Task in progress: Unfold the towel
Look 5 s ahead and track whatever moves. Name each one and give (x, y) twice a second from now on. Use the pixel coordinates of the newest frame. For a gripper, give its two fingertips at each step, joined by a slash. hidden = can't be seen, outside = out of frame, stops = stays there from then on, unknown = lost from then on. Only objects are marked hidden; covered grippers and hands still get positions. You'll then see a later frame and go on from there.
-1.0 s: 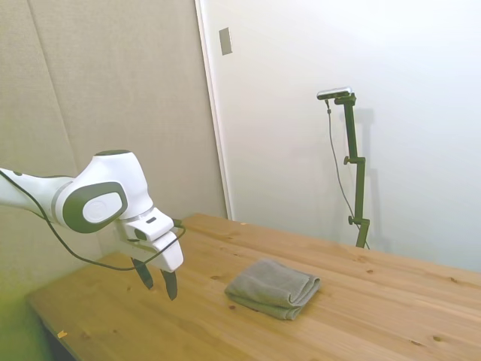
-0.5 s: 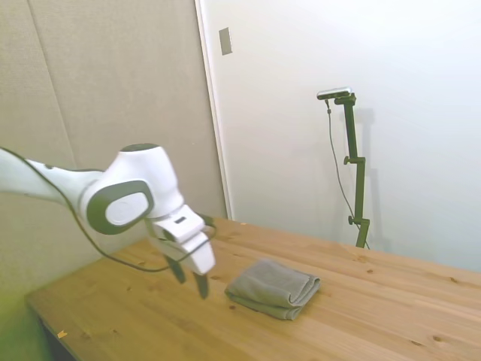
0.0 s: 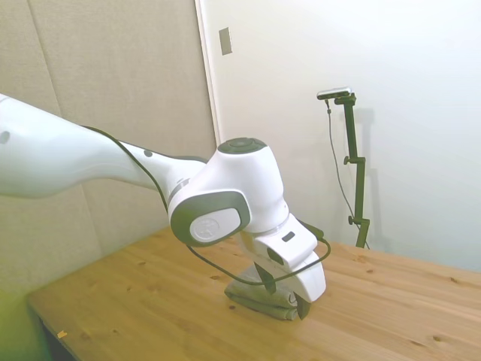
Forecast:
gray towel: (273, 289) (273, 289) (273, 289) (273, 289) (273, 289) (272, 288) (271, 285) (263, 277) (256, 276) (251, 281) (250, 282)
gripper: (304, 313)/(276, 290) (305, 314)/(280, 286) (299, 312)/(276, 283) (294, 311)/(271, 283) (288, 305)/(276, 289) (283, 298)/(280, 295) (276, 276)/(276, 276) (237, 235)/(237, 235) (202, 230)/(202, 230) (196, 231)/(196, 231) (203, 223)/(194, 222)

